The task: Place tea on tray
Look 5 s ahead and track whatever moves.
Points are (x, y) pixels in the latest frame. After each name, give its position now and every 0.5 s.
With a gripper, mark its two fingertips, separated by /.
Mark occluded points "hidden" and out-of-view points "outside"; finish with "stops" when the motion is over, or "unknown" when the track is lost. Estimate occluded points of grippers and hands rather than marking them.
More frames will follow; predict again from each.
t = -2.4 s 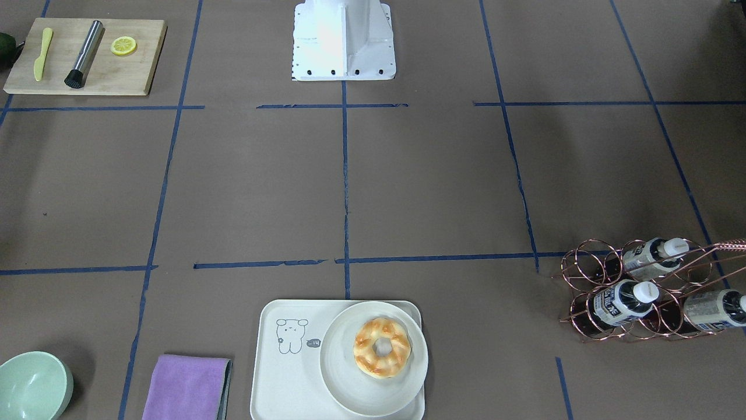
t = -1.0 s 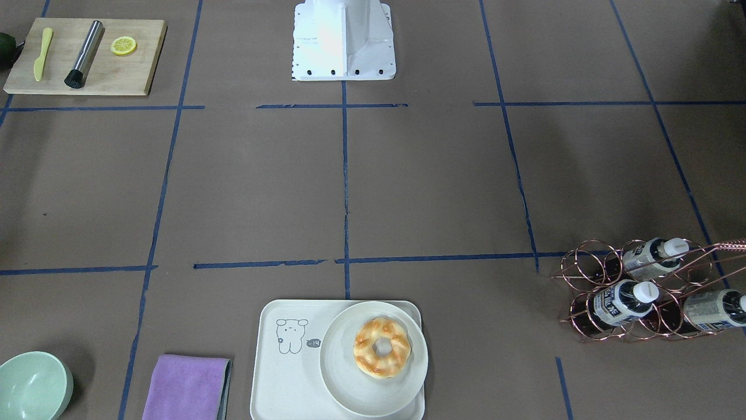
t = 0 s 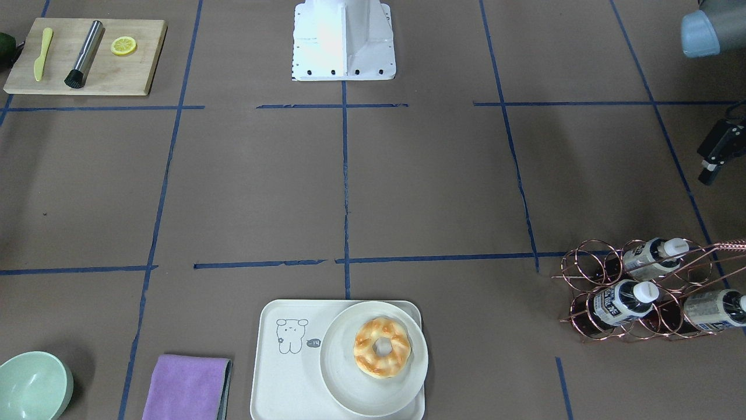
dark tea bottle with white cap: (643, 260) (643, 260) (643, 260) (643, 260) (643, 260) (643, 260) (643, 260) (643, 260) (643, 260) (647, 260) (663, 258)
robot's left gripper: outside/(709, 183) (715, 199)/(665, 201) (697, 225)/(646, 226) (688, 243)/(642, 243) (684, 246)/(643, 246) (690, 248)/(650, 248) (699, 249)/(659, 250) (697, 252)/(659, 252) (691, 255)/(662, 256) (689, 257)/(670, 257) (717, 259)/(698, 259)

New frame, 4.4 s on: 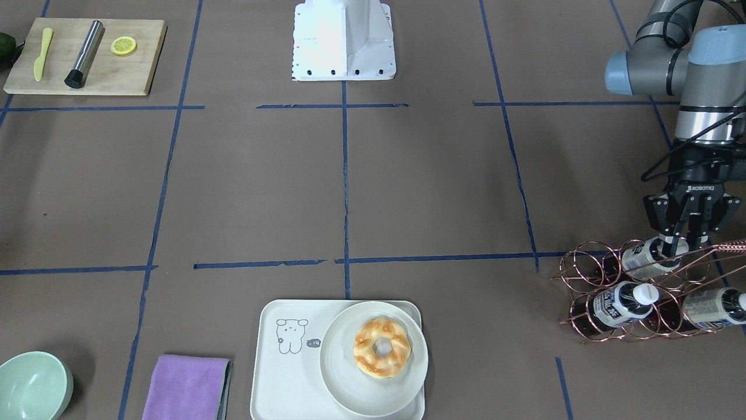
dark tea bottle with white cap: (643, 260) (659, 259) (673, 248) (685, 232) (649, 215) (581, 200) (509, 197) (437, 195) (403, 200) (372, 205) (353, 208)
robot's left gripper: (686, 256)/(667, 256) (711, 259)/(691, 259) (732, 250)/(712, 250) outside outside/(732, 192) (640, 182)/(619, 180) (527, 176)/(507, 176) (434, 172)/(415, 173) (367, 179)/(348, 180) stops

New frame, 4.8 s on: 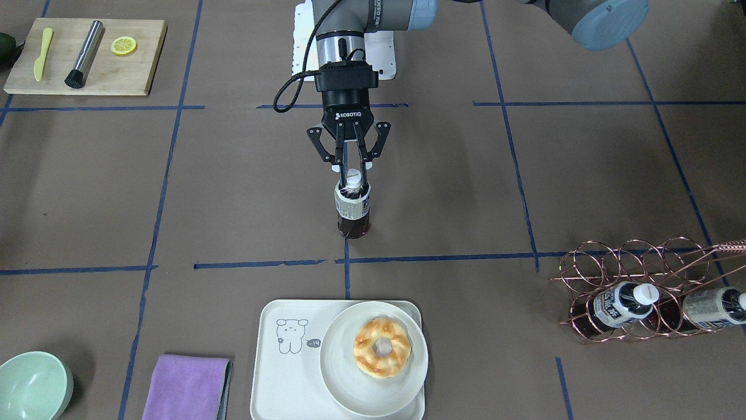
robot's left gripper: (363, 181)/(345, 183) (375, 170)/(332, 173) (423, 140)/(371, 139) (553, 147)/(500, 148) (727, 134)/(668, 130) outside outside stops
robot's right gripper: outside outside outside outside outside outside (10, 172)/outside (162, 145)/(104, 157) (288, 140)/(234, 149) (356, 153)/(304, 160) (373, 166)/(326, 172)

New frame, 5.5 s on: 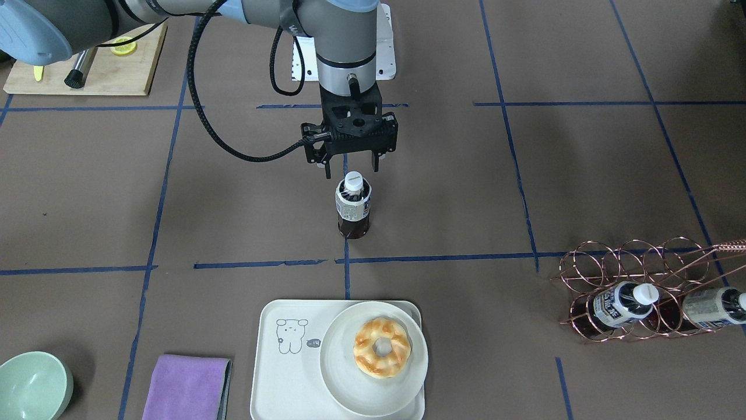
dark tea bottle with white cap: (353, 208) (353, 208) (353, 208) (353, 208) (354, 208) (343, 226) (319, 263) (299, 298) (294, 326) (288, 330) (283, 329)
robot's right gripper: (374, 170)/(331, 176) (375, 181)/(334, 187) (372, 189)/(338, 194) (371, 188)/(339, 192) (371, 184)/(342, 189) (366, 186)/(348, 189) (348, 214)/(327, 216) (308, 295)/(284, 297) (287, 323)/(264, 325) (276, 329)/(254, 331) (278, 328)/(255, 331)

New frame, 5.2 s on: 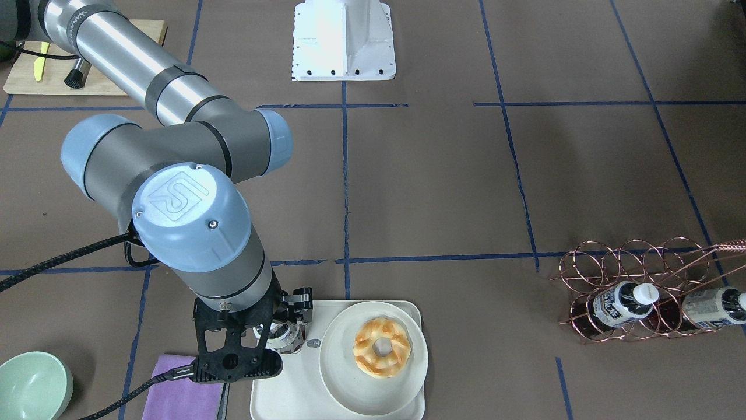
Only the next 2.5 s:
robot's right gripper: (292, 324)/(247, 329) (268, 313)/(204, 319) (116, 271)/(46, 286) outside outside outside

